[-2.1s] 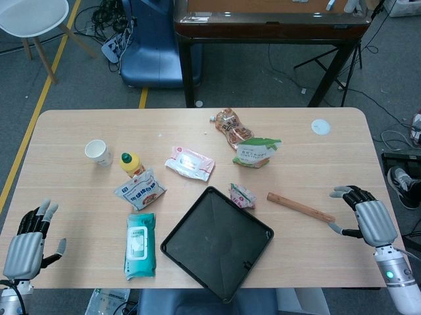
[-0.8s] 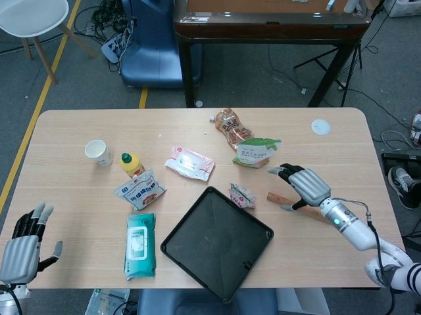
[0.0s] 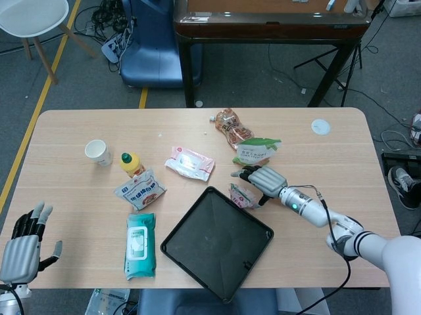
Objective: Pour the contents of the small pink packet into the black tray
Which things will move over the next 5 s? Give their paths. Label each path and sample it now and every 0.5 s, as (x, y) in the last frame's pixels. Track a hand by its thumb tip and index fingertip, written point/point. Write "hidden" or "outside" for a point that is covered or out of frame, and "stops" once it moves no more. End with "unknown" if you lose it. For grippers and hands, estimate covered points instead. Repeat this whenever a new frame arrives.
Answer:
small pink packet: (243, 197) (241, 196) (253, 195) (276, 210) (284, 226) (276, 228) (276, 228) (276, 228) (276, 228) (276, 227) (274, 217)
right robot hand: (253, 206)/(232, 175) (245, 207)/(229, 187) (255, 200)/(246, 183) (280, 217)/(272, 196) (288, 233)/(277, 211) (284, 238)/(264, 207) (284, 240)/(268, 205) (283, 241)/(269, 210) (282, 242)/(269, 213) (281, 239)/(270, 216) (279, 226)/(268, 205)

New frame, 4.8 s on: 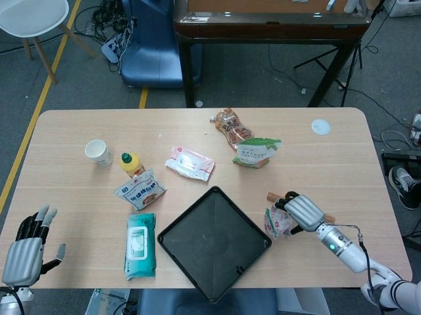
small pink packet: (280, 222) (266, 210) (246, 206) (230, 200) (228, 199) (235, 196) (237, 196) (239, 200) (251, 201) (261, 203) (275, 213)
left robot hand: (64, 245)/(55, 209) (63, 245)/(54, 210) (59, 246)/(50, 211) (55, 246)/(45, 211) (54, 246)/(43, 211) (53, 247)/(43, 212) (55, 247)/(44, 212) (56, 246)/(46, 211) (61, 247)/(51, 211) (63, 247)/(54, 212) (64, 247)/(56, 212)
right robot hand: (284, 234)/(272, 211) (273, 215)/(261, 197) (252, 208)/(241, 187) (232, 205)/(219, 186) (228, 205)/(214, 188) (235, 203)/(219, 188) (238, 203)/(222, 187) (245, 205)/(232, 186) (257, 209)/(247, 187) (262, 214)/(259, 191) (276, 225)/(273, 199)

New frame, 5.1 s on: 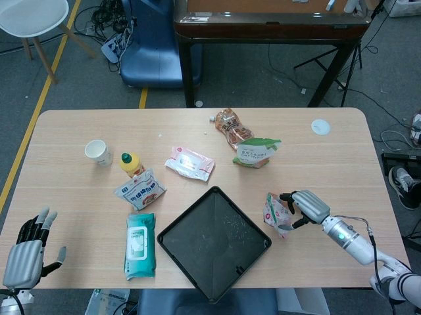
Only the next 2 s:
small pink packet: (278, 215) (275, 223) (271, 226) stops
right robot hand: (279, 227)/(276, 201) (278, 232)/(272, 209) (277, 234)/(269, 214) (276, 235)/(264, 211) (283, 229)/(269, 196)

